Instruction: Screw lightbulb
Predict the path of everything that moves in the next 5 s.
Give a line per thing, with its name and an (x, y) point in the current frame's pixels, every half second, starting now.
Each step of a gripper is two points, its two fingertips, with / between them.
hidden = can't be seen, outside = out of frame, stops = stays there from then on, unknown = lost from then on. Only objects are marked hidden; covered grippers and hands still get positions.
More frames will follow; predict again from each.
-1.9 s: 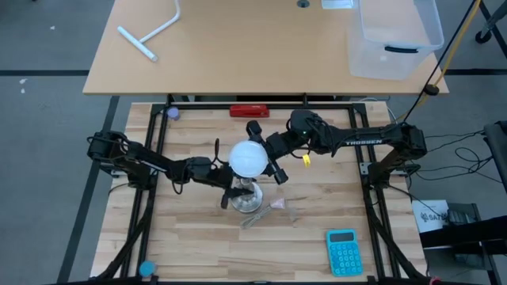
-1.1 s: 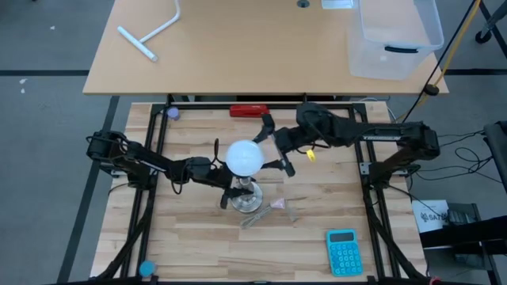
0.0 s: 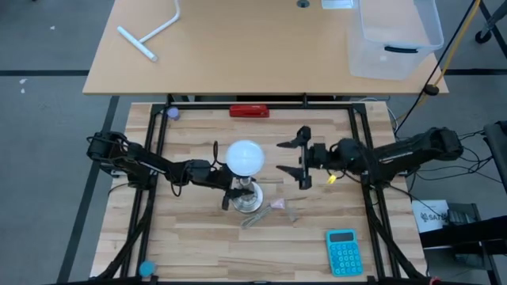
white light bulb: (245, 158) (245, 149) (244, 142) (242, 143) (241, 147) (240, 151) (241, 153) (247, 152) stops
silver lamp base with socket: (246, 190) (246, 184) (247, 179) (247, 178) (247, 180) (247, 182) stops
robot's left gripper: (255, 181)/(253, 191) (254, 173)/(255, 183) (253, 166)/(255, 175) (253, 165)/(255, 175) (253, 169)/(255, 179) (254, 174)/(254, 185) (254, 179)/(254, 189) stops
robot's right gripper: (276, 164)/(276, 145) (257, 171)/(261, 151) (240, 164)/(248, 144) (230, 156)/(239, 139) (232, 156)/(236, 146) (231, 161)/(233, 151) (233, 164)/(231, 155) (240, 164)/(236, 155) (242, 162)/(237, 153) (243, 163)/(236, 149) (251, 166)/(241, 148)

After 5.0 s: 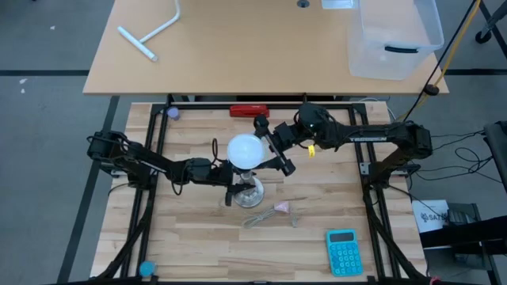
robot's right gripper: (251, 166)/(241, 148) (257, 164)/(252, 145) (236, 167)/(242, 147) (230, 160)/(238, 143) (232, 157)/(236, 148) (232, 164)/(231, 155) (237, 167)/(234, 159) (240, 172)/(233, 159) (252, 169)/(244, 149) (275, 161)/(272, 139) (286, 160)/(288, 141)

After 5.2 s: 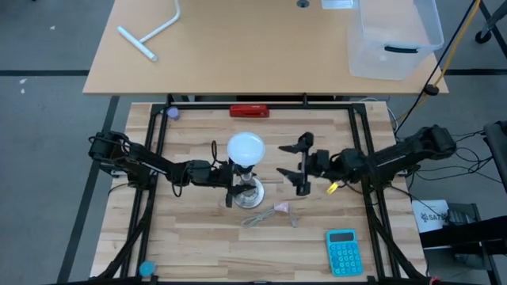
robot's right gripper: (278, 167)/(279, 148) (250, 170)/(254, 149) (237, 165)/(242, 145) (236, 162)/(238, 151) (235, 168)/(236, 159) (238, 172)/(236, 163) (238, 173)/(233, 163) (248, 172)/(240, 154) (272, 153)/(271, 135) (273, 164)/(275, 153) (272, 177)/(273, 165)

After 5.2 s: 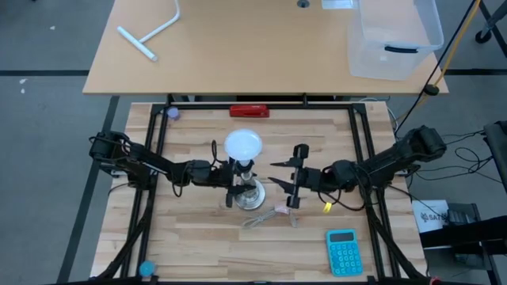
robot's right gripper: (269, 177)/(271, 165) (254, 179)/(257, 164) (248, 169)/(255, 149) (246, 166)/(251, 147) (244, 162)/(248, 144) (238, 158)/(242, 143) (238, 162)/(239, 152) (239, 167)/(238, 157) (243, 164)/(240, 154) (244, 164)/(240, 155) (247, 165)/(240, 145)

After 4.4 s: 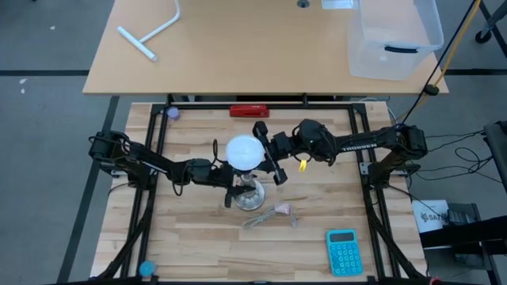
robot's right gripper: (244, 163)/(241, 154) (247, 165)/(240, 147) (255, 163)/(249, 143) (260, 170)/(257, 150) (252, 173)/(257, 152) (236, 175)/(243, 154) (236, 169)/(241, 155) (236, 170)/(238, 160) (239, 172)/(237, 162) (246, 166)/(241, 157) (249, 171)/(243, 162)

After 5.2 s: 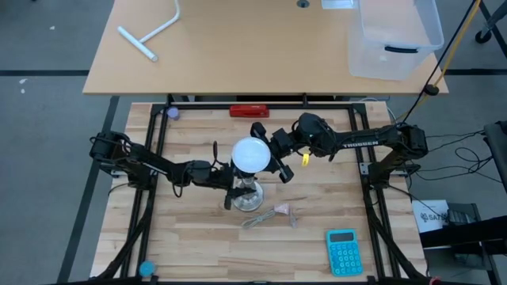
white light bulb: (251, 156) (257, 159) (261, 152) (265, 144) (271, 137) (277, 148) (289, 160) (292, 168) (293, 171) stops
bundled lamp cord with tag: (269, 215) (269, 215) (269, 215) (269, 215) (269, 215) (269, 215) (269, 215) (270, 217) (272, 226) (271, 229) (270, 230)
robot's right gripper: (249, 171)/(244, 162) (252, 176)/(241, 159) (249, 168)/(243, 155) (256, 157)/(252, 146) (269, 143)/(269, 133) (275, 158)/(276, 150) (287, 170)/(288, 164) (291, 179)/(293, 173) (292, 182)/(294, 176) stops

